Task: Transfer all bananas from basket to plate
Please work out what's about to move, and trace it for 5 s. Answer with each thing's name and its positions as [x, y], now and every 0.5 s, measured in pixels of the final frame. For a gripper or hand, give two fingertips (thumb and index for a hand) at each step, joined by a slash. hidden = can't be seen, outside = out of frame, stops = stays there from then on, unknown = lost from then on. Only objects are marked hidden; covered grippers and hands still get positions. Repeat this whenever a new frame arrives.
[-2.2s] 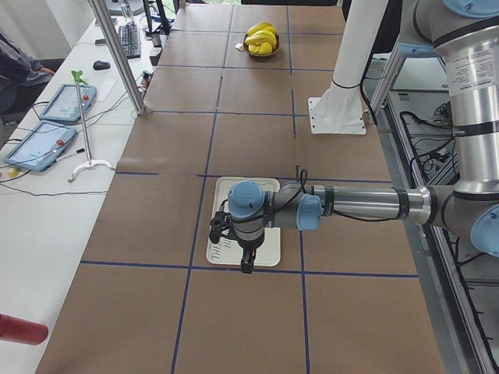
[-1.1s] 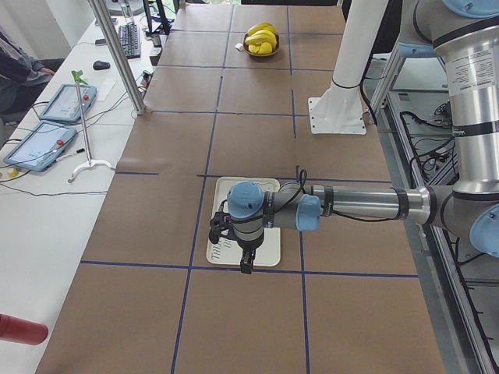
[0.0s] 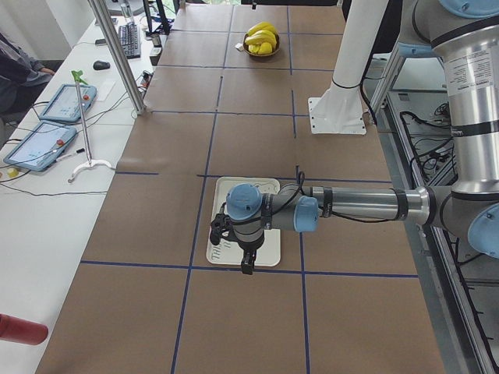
robot's right gripper: [253, 9]/[250, 5] [255, 19]/[253, 13] [260, 28]/[258, 22] [264, 35]/[261, 29] [263, 38]/[260, 32] [263, 39]/[260, 34] stops

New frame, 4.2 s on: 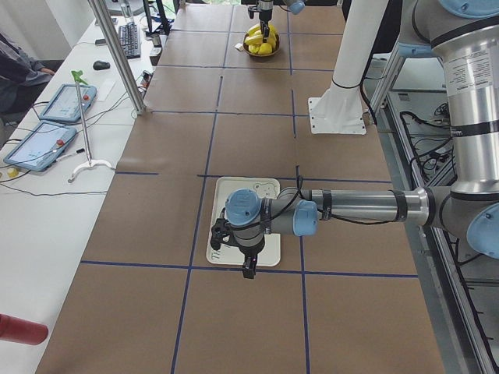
yellow banana: [261, 38] [260, 36] [258, 34] [256, 33] [251, 33] [247, 41] [244, 48] [246, 55] [249, 61] [249, 70] [249, 75]
robot's left gripper: [252, 273]/[258, 246] [252, 272]/[258, 246] [252, 272]/[257, 245] [249, 266]/[255, 240] [228, 246]/[239, 222] [213, 230]/[224, 207] [213, 209]/[223, 187] [222, 182]/[227, 160] [228, 142]/[230, 121] [233, 111]/[236, 90] [236, 100]/[239, 80]
robot's right gripper: [264, 43]/[262, 38] [264, 42]/[262, 39] [263, 36]/[261, 34] [259, 34]/[258, 33] [253, 35]/[252, 34] [249, 39]/[248, 38] [246, 50]/[246, 49] [249, 59]/[248, 58] [251, 63]/[251, 64] [251, 72]/[250, 72] [250, 78]/[249, 79]

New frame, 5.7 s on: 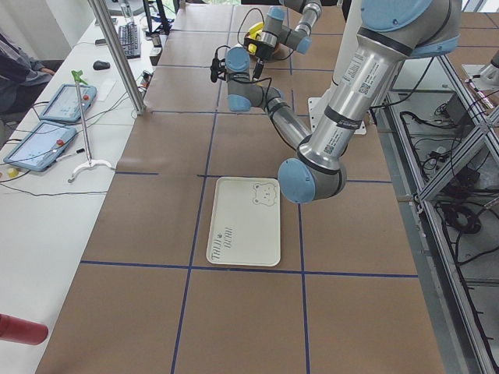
yellow banana: hidden hidden hidden [247, 84] [247, 84] [247, 84] [247, 84] [247, 84] [247, 84] [247, 85] [243, 96]
robot's left gripper: [235, 94]/[238, 74] [237, 91]/[239, 73] [238, 89]/[240, 75] [240, 89]/[241, 77] [240, 90]/[242, 78] [240, 89]/[241, 79] [240, 89]/[241, 79] [240, 88]/[241, 80] [240, 87]/[241, 79] [240, 88]/[241, 81] [237, 93]/[237, 86]

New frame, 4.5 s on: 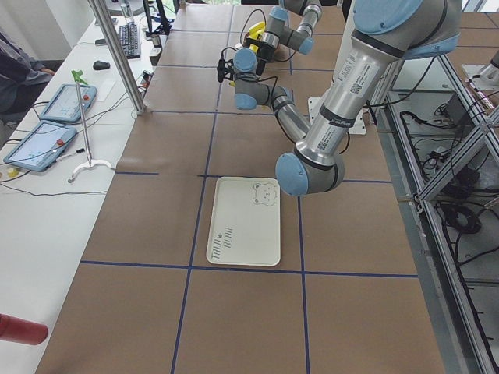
yellow banana: [247, 85] [243, 95] [239, 106] [242, 123] [247, 144] [250, 183] [243, 215] [239, 232] [236, 244] stops
robot's left gripper: [240, 88]/[241, 81] [237, 93]/[237, 86] [228, 109]/[227, 103] [231, 129]/[229, 124] [237, 158]/[235, 153] [237, 189]/[233, 182] [229, 223]/[225, 216] [225, 245]/[220, 238] [224, 252]/[219, 245] [224, 254]/[217, 237] [216, 220]/[210, 198]
robot's right gripper: [254, 85]/[253, 87] [253, 85]/[252, 86] [250, 82]/[251, 81] [245, 75]/[246, 70] [239, 67]/[239, 60] [238, 65]/[238, 57] [239, 65]/[239, 58] [239, 66]/[239, 58] [239, 66]/[239, 58] [239, 65]/[239, 58] [240, 58]/[239, 50]

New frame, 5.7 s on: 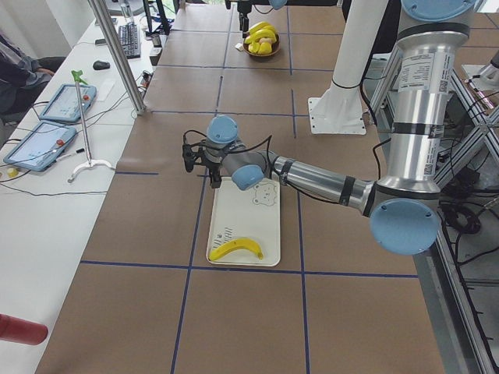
yellow banana: [261, 34] [261, 34] [261, 34] [261, 34] [261, 34] [261, 34] [260, 34] [259, 32] [255, 29] [248, 37] [240, 45]
robot's left gripper: [214, 173]/[212, 152] [220, 165]/[219, 143] [223, 160]/[221, 139] [224, 159]/[222, 138] [224, 158]/[222, 137] [224, 158]/[222, 137] [224, 159]/[221, 137] [224, 159]/[221, 138] [224, 157]/[222, 136] [225, 149]/[224, 128] [227, 136]/[225, 115]
robot's right gripper: [247, 32]/[244, 25] [257, 27]/[254, 19] [267, 31]/[264, 22] [270, 36]/[268, 27] [269, 39]/[267, 31] [269, 40]/[267, 34] [268, 39]/[267, 35] [266, 35]/[265, 32] [261, 30]/[260, 27] [250, 35]/[250, 33] [247, 49]/[246, 48]

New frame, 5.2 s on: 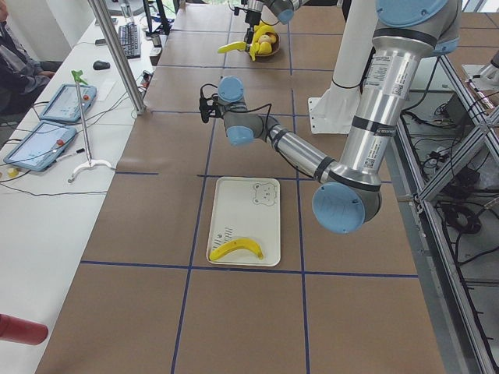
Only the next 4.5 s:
yellow banana: [238, 48] [237, 57] [237, 65] [240, 69] [243, 73] [244, 76] [245, 76] [244, 78] [243, 85] [228, 110]
human hand: [51, 72]/[55, 76] [38, 35]/[40, 32] [27, 10]/[28, 3] [20, 11]/[20, 3] [13, 11]/[12, 4] [11, 11]/[9, 4] [14, 10]/[13, 3] [16, 10]/[16, 2] [19, 11]/[18, 2] [21, 11]/[19, 2]
robot's left gripper: [229, 129]/[226, 108] [236, 104]/[231, 85] [238, 89]/[233, 70] [238, 84]/[233, 65] [238, 84]/[234, 67] [239, 83]/[236, 69] [239, 79]/[237, 72] [238, 80]/[237, 73] [235, 90]/[233, 83] [221, 114]/[218, 108]
robot's right gripper: [246, 54]/[246, 53] [245, 66]/[245, 66] [247, 73]/[247, 74] [254, 78]/[253, 79] [256, 80]/[255, 81] [255, 80]/[254, 81] [255, 81]/[254, 82] [255, 77]/[253, 80] [253, 75]/[252, 78] [248, 62]/[249, 62]

